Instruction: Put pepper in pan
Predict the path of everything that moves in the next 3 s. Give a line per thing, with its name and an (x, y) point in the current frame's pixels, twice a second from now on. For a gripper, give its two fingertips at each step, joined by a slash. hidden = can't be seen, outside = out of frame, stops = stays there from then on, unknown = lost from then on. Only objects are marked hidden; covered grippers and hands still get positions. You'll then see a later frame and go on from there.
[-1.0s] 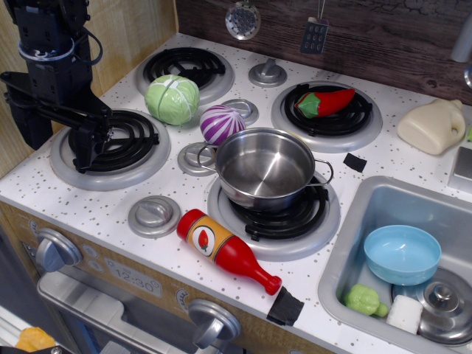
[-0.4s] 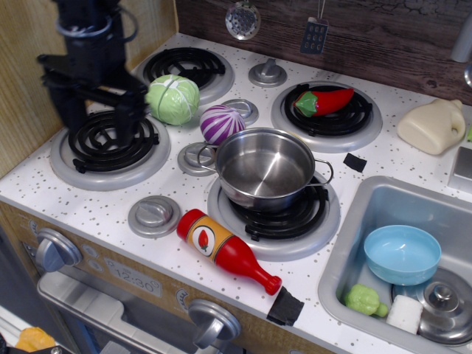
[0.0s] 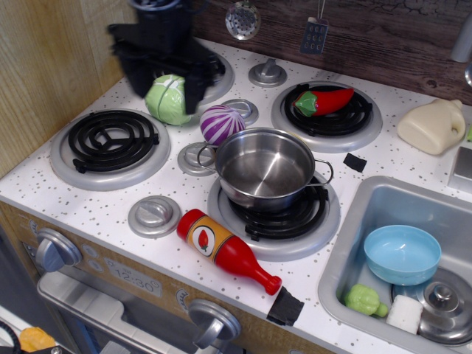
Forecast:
red chili pepper with green stem: (324, 102) (324, 102) (324, 102) (324, 102) (323, 103) (302, 104) (280, 105)
black robot gripper: (142, 96)/(190, 113) (231, 82)/(273, 106) (272, 74)/(309, 98) (288, 84)/(324, 105) (305, 94)/(339, 112) (284, 99)/(316, 117) (263, 104)/(293, 122)

